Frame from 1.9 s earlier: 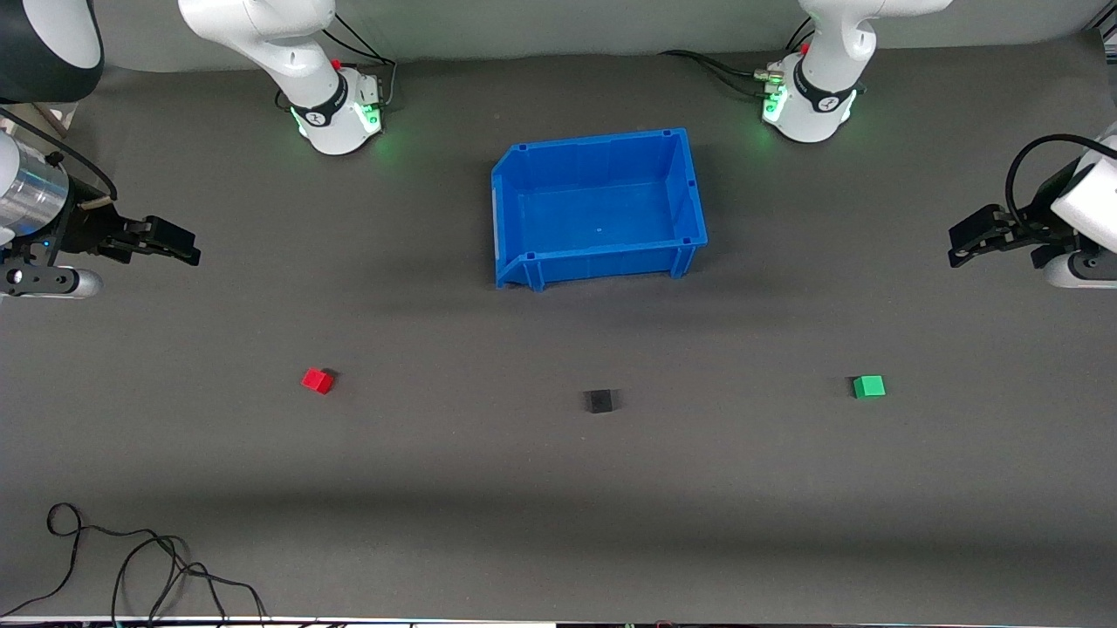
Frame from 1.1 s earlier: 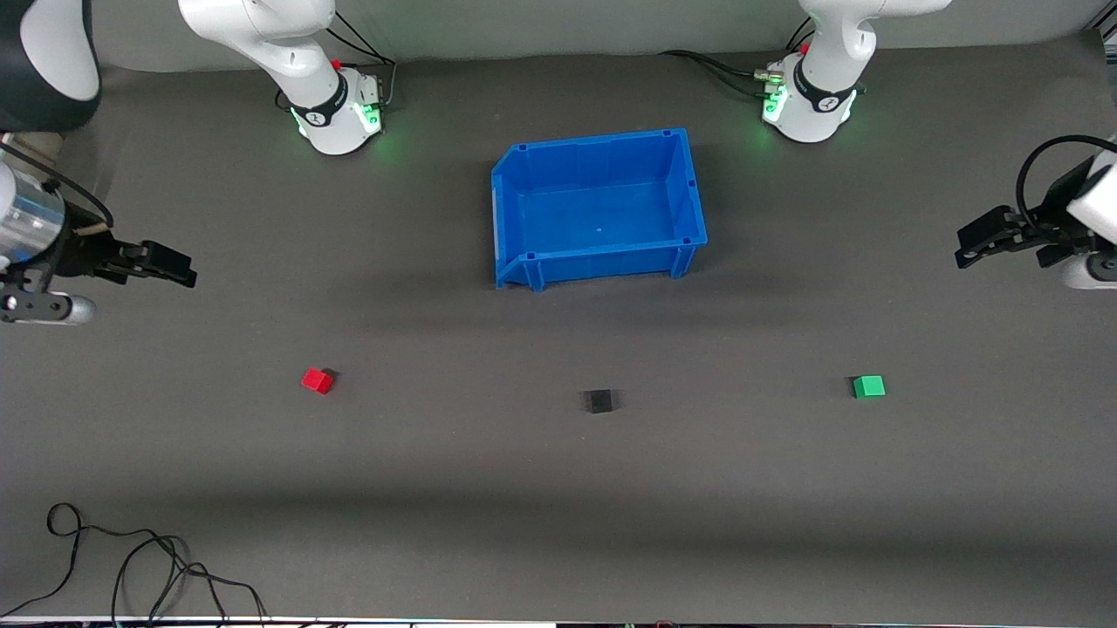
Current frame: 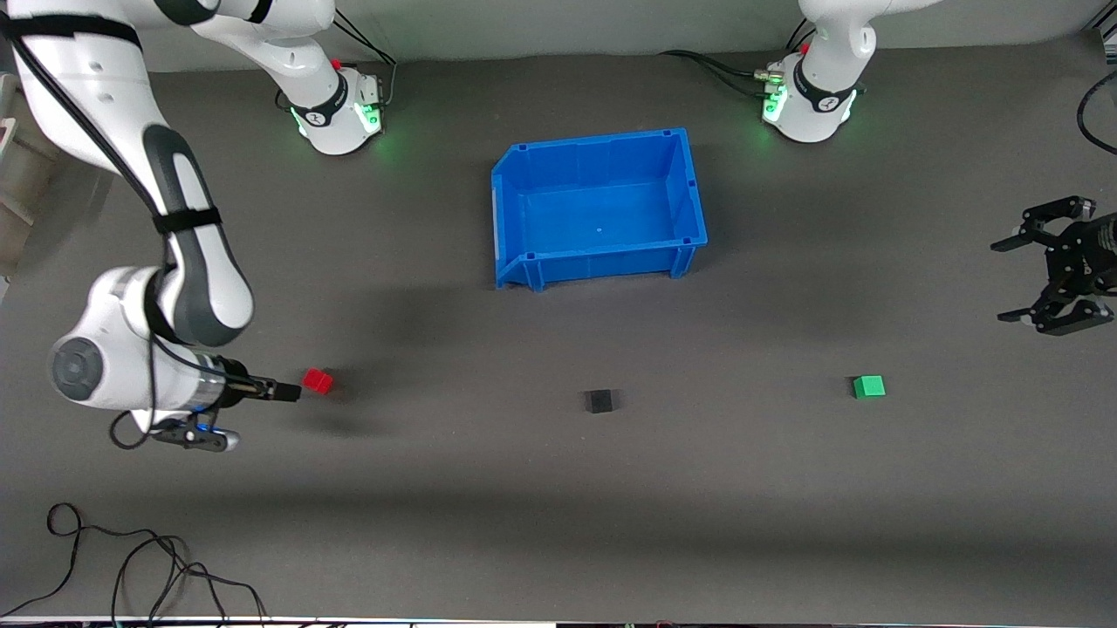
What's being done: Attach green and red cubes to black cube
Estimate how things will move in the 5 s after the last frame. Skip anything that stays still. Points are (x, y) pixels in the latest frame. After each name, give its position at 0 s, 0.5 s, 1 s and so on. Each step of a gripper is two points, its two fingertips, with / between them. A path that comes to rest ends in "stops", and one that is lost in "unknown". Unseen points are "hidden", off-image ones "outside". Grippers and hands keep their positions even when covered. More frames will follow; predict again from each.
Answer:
red cube: (318, 380) (318, 380) (318, 380) (318, 380) (318, 380) (321, 381) (346, 387) (403, 398) (481, 408) (525, 392) (555, 384)
green cube: (869, 387) (869, 387) (869, 387) (869, 387) (869, 387) (869, 388) (873, 393) (881, 398) (799, 394) (738, 398) (690, 400)
robot's left gripper: (1001, 315)/(995, 251) (972, 350)/(957, 291) (924, 368)/(905, 318) (900, 391)/(882, 346) (894, 406)/(875, 361) (882, 412)/(863, 370) (874, 406)/(866, 388) (880, 412)/(874, 391) (797, 408)/(794, 386) (727, 409)/(724, 388) (679, 413)/(675, 392)
robot's right gripper: (252, 384)/(296, 392) (285, 388)/(325, 400) (295, 380)/(333, 392) (298, 380)/(333, 392) (300, 383)/(329, 393) (307, 386)/(323, 392) (333, 388)/(347, 399) (394, 396)/(404, 412) (475, 401)/(477, 421) (531, 377)/(531, 397) (548, 379)/(547, 398)

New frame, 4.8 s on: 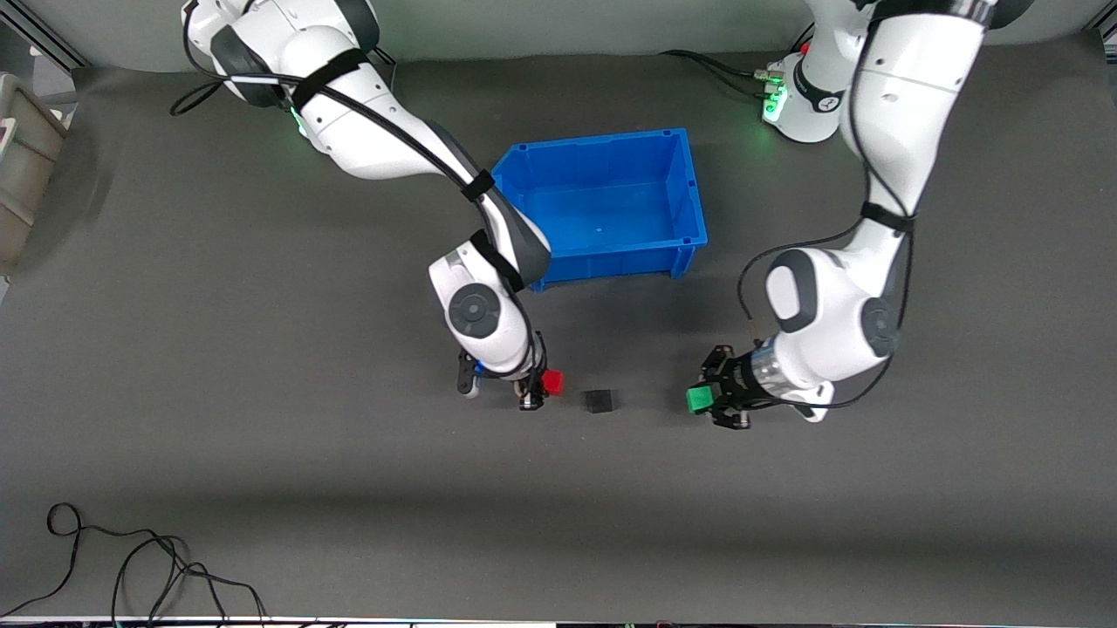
red cube: (552, 382) (562, 387) (572, 391) stops
green cube: (700, 399) (674, 401) (648, 402) (629, 401) (621, 396) (618, 396) (613, 396) stops
robot's left gripper: (697, 412)/(693, 391) (657, 417)/(653, 397) (638, 417)/(633, 398) (628, 414)/(623, 395) (621, 409)/(616, 390) (621, 413)/(617, 394) (610, 408)/(607, 389) (616, 420)/(608, 376) (666, 434)/(660, 385) (805, 416)/(814, 365) (939, 351)/(973, 311)
robot's right gripper: (544, 375)/(543, 394) (549, 391)/(547, 411) (555, 395)/(555, 414) (569, 385)/(569, 403) (569, 385)/(569, 403) (563, 392)/(563, 411) (564, 392)/(564, 411) (566, 391)/(565, 409) (568, 380)/(568, 423) (524, 365)/(533, 415) (368, 301)/(398, 350)

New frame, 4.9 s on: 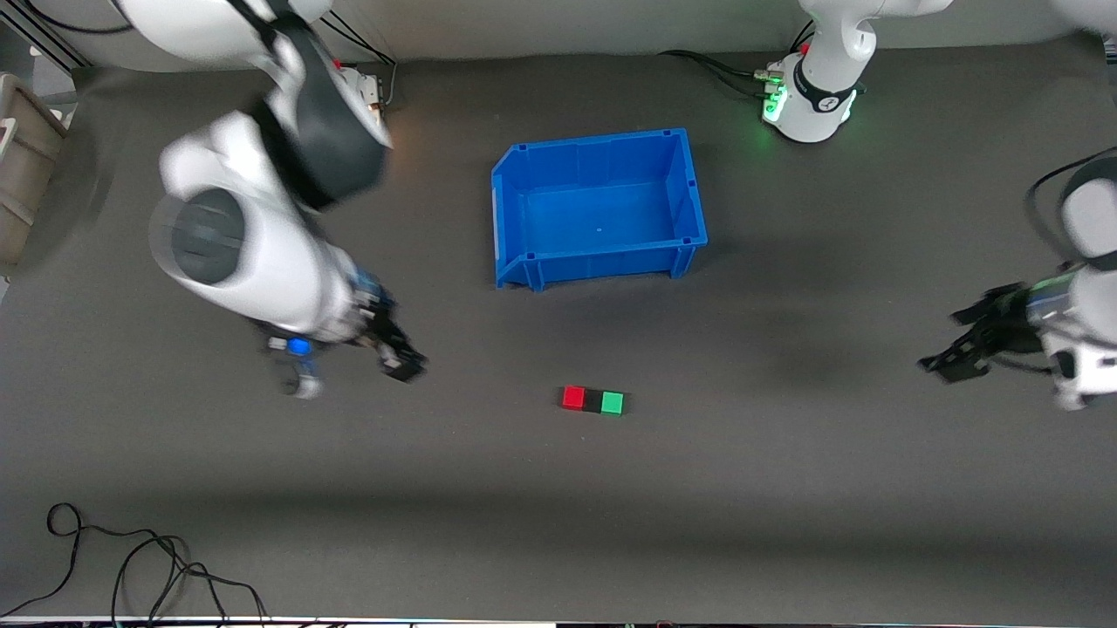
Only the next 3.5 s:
robot's left gripper: (927, 361)/(958, 319) (999, 276)/(1052, 252) (1004, 257)/(1077, 252) (952, 254)/(1030, 256) stops
robot's right gripper: (388, 308)/(416, 358) (195, 258)/(245, 286) (128, 302)/(185, 312) (139, 307)/(198, 313) (129, 293)/(186, 299) (126, 281)/(185, 286) (134, 271)/(192, 276) (137, 271)/(195, 276)

